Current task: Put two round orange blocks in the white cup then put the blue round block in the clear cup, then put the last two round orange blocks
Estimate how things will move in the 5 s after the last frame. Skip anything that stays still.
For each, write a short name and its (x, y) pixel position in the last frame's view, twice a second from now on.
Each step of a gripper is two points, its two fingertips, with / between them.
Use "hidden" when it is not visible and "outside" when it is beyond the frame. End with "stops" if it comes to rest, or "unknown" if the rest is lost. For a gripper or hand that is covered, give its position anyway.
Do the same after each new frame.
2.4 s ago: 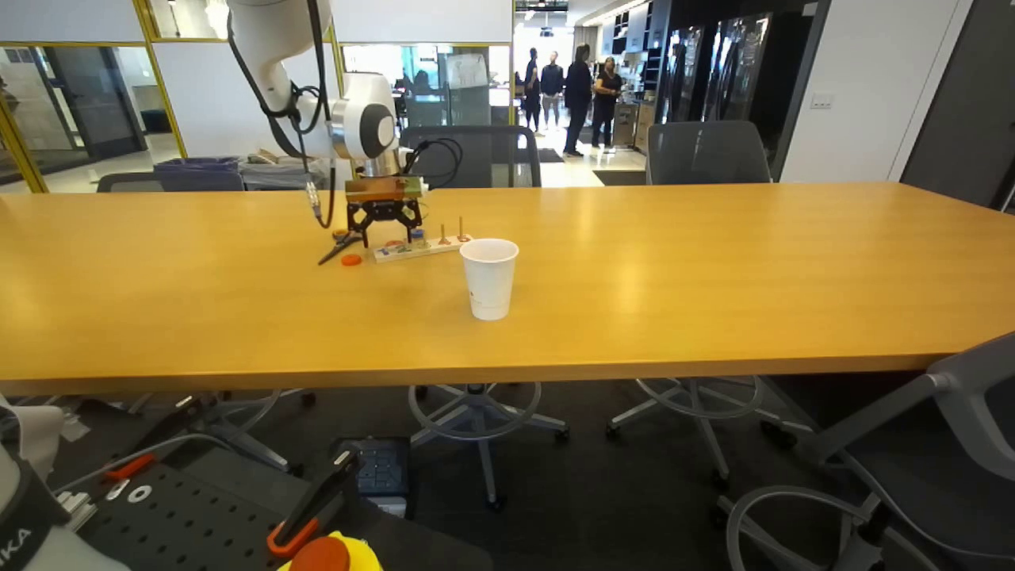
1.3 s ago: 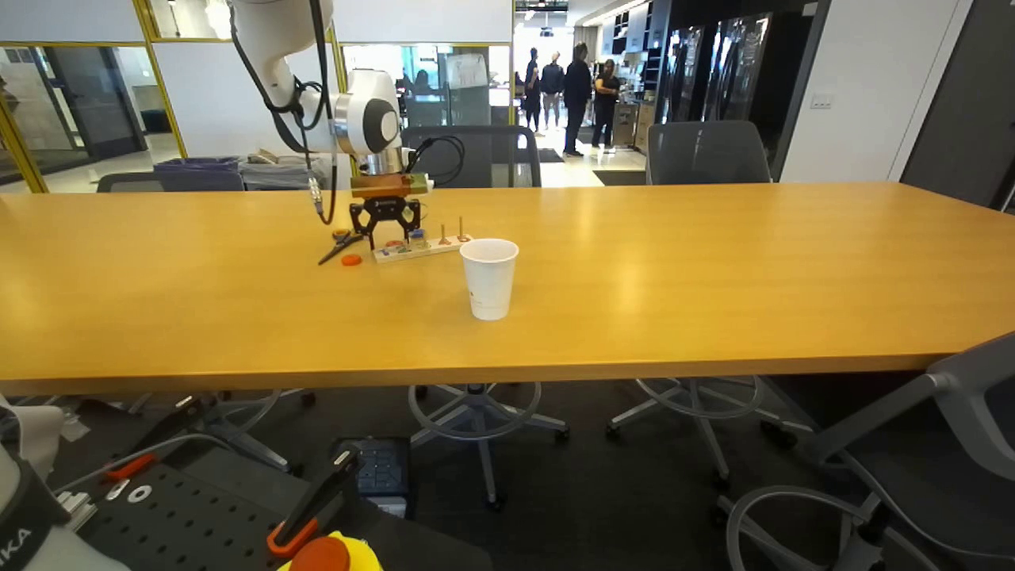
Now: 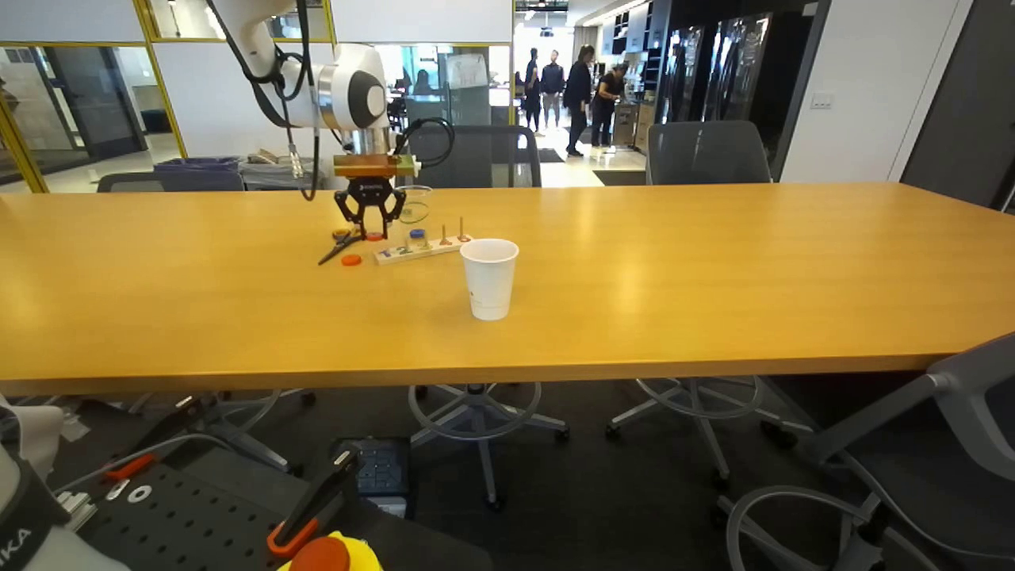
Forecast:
round orange block: (374, 236) (407, 218) (439, 200) (461, 214) (472, 228) (479, 239) hidden hidden hidden hidden hidden
gripper: (385, 238)/(366, 239) (409, 211)/(389, 213) (453, 202)/(433, 202) (477, 217)/(457, 215) (486, 233)/(467, 230) (491, 242)/(472, 239) (501, 239)/(463, 233) (452, 218)/(411, 215) (389, 225)/(354, 219) (361, 240)/(346, 228) (344, 249)/(343, 234)

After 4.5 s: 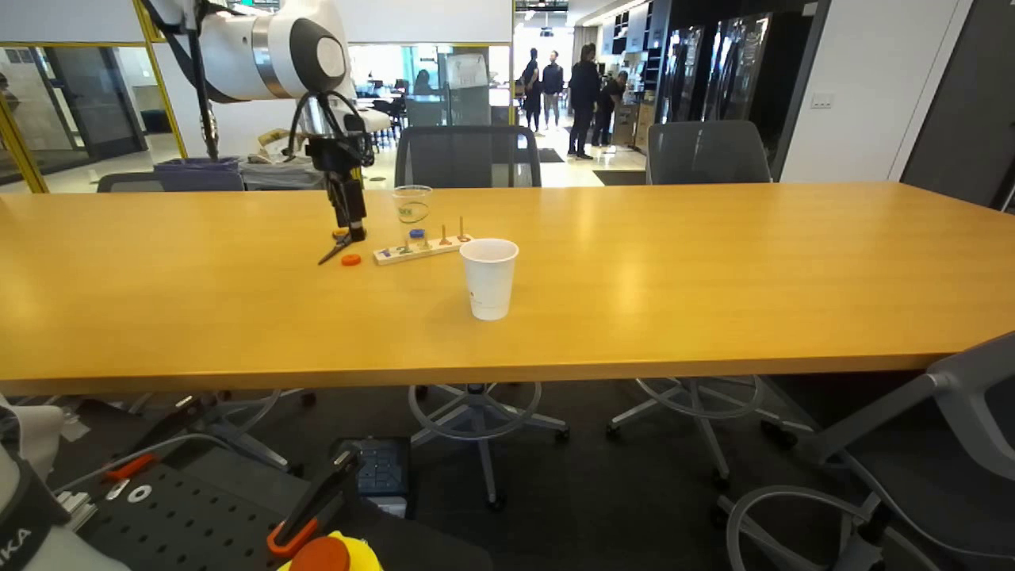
round orange block: (350, 260) (350, 260) (350, 260) (350, 260) (350, 260) (350, 260) (350, 260) (370, 250) (421, 223) (456, 216) (480, 222)
gripper: (359, 241)/(345, 228) (344, 250)/(343, 234) (344, 255)/(347, 236) (345, 266)/(348, 247) (347, 270)/(348, 252) (352, 270)/(349, 252) (352, 268)/(350, 259) (363, 263)/(360, 256) (419, 229)/(414, 223) (473, 213)/(467, 207) (491, 221)/(486, 215)

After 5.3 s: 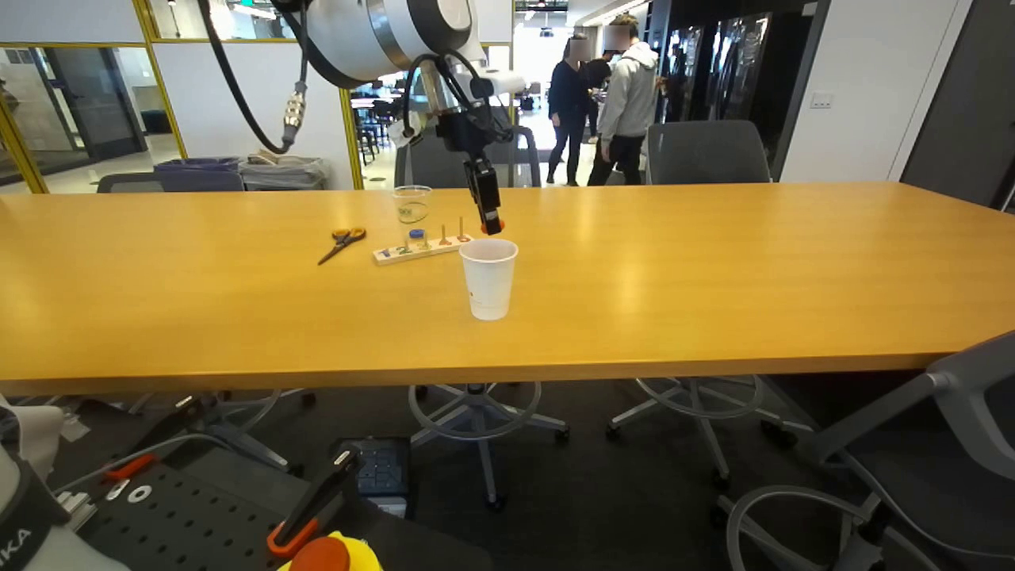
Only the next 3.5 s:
gripper: (495, 232)/(490, 226) (493, 248)/(487, 241) (488, 250)/(480, 240) (487, 219)/(458, 206) (410, 150)/(367, 145) (331, 105)/(286, 100) (294, 104)/(249, 96) unknown

